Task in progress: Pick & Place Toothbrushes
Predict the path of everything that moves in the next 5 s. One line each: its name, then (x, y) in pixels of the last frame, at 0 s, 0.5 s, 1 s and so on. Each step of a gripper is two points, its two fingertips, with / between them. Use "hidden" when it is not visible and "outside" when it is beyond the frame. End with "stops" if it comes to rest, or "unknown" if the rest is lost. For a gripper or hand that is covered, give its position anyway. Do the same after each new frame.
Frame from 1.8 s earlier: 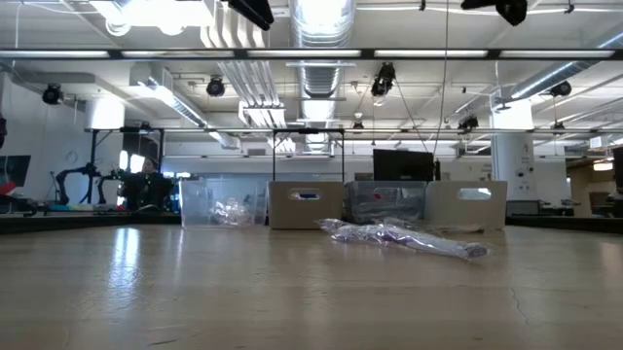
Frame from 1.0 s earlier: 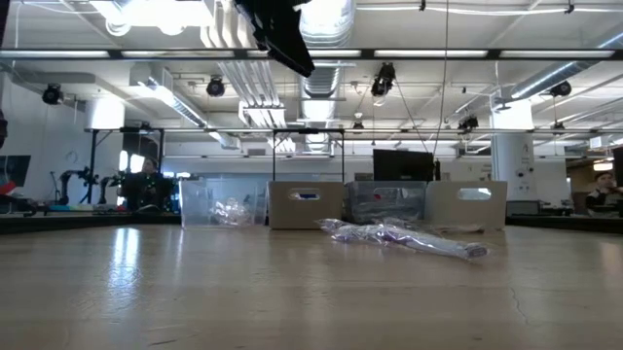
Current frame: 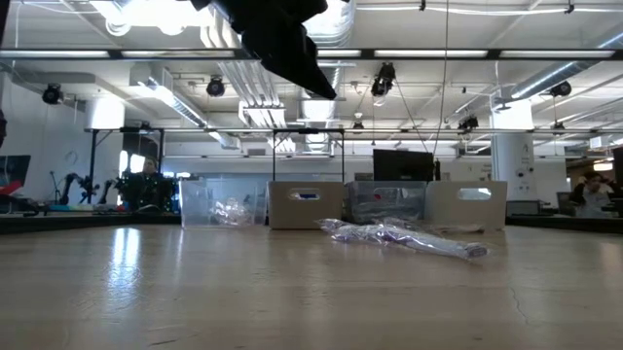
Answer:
wrapped purple toothbrush: (409, 240) (409, 240) (409, 240) (409, 240) (407, 241) (399, 241) (350, 169) (313, 101) (303, 131) (302, 164) (302, 182)
robot's left gripper: (330, 96)/(325, 93) (361, 124)/(343, 127) (415, 170)/(390, 175) (400, 206)/(369, 212) (398, 245)/(366, 255) (387, 242)/(378, 245) (334, 172)/(331, 172) (313, 101)/(311, 102) (300, 126)/(299, 126) (298, 164)/(297, 165) (303, 183)/(301, 184)

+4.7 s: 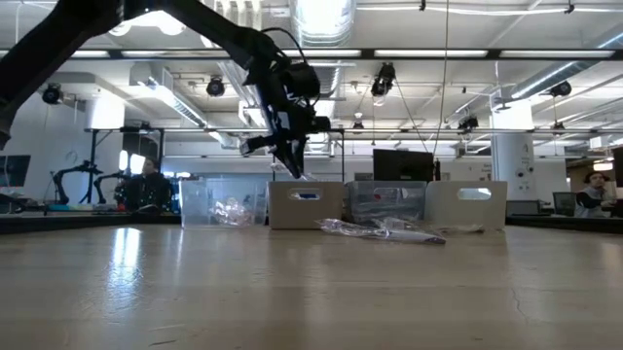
wrapped purple toothbrush: (301, 178) (303, 185) (306, 192) stops
robot's left gripper: (298, 173)/(297, 173) (303, 191)/(301, 191) (316, 180)/(312, 182) (317, 162)/(311, 165) (311, 91)/(307, 94) (312, 34)/(313, 32) (321, 22)/(324, 15) (324, 25)/(328, 16) (372, 24)/(377, 14) (368, 30)/(373, 24) (368, 52)/(370, 48)

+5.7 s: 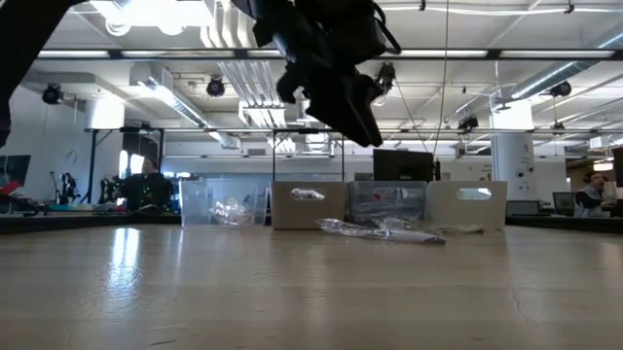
wrapped purple toothbrush: (383, 232) (383, 232) (377, 232) (365, 233) (339, 158) (322, 107) (314, 130) (309, 157) (310, 170) (311, 185) (311, 188)
robot's left gripper: (372, 140)/(362, 139) (395, 197)/(380, 202) (396, 238)/(381, 244) (380, 241)/(375, 242) (339, 171)/(334, 173) (331, 109)/(327, 111) (316, 122)/(312, 124) (312, 166)/(308, 167) (316, 175)/(310, 177) (323, 172)/(313, 176) (325, 141)/(315, 146)

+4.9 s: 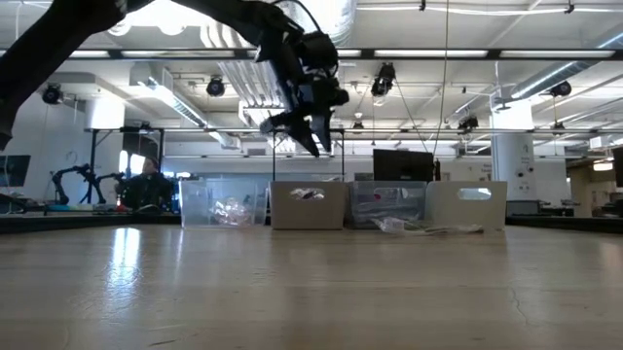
robot's left gripper: (325, 151)/(314, 155) (324, 88)/(321, 89) (307, 1)/outside outside outside outside outside outside outside outside outside
robot's right gripper: outside outside outside outside outside (474, 36)/(472, 40) (462, 66)/(451, 77) (453, 119)/(439, 128) (472, 181)/(460, 187) (462, 215)/(447, 217) (473, 233)/(461, 233)

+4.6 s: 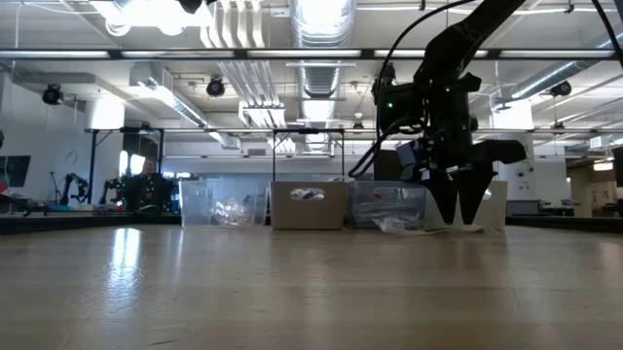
wrapped pale toothbrush: (430, 228) (430, 228) (429, 228) (436, 229) (443, 230) (447, 222) (407, 114) hidden hidden hidden hidden
robot's right gripper: (466, 224)/(450, 225) (467, 228)/(458, 228) (436, 180)/(426, 179) (455, 218)/(436, 213) (470, 244)/(454, 240) (474, 233)/(473, 233) (425, 127)/(425, 127) outside outside stops

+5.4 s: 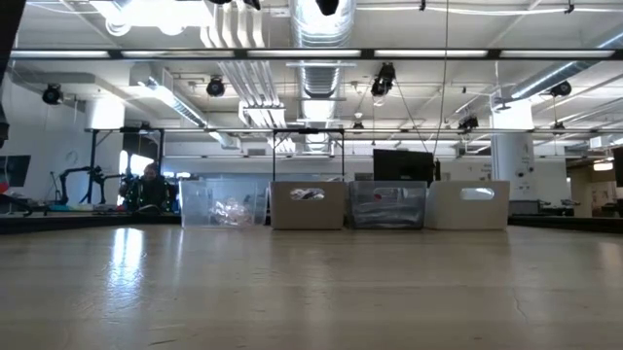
wrapped pale toothbrush: hidden hidden (324, 12) (312, 61) (314, 103) (312, 143) (307, 173) (303, 188) stops
robot's left gripper: outside outside outside (305, 61)/(307, 59) (303, 103)/(304, 102) (302, 138)/(303, 137) (301, 171)/(303, 171) (295, 188)/(297, 187) (290, 190)/(298, 187) (290, 186)/(308, 178) (298, 156)/(317, 145)

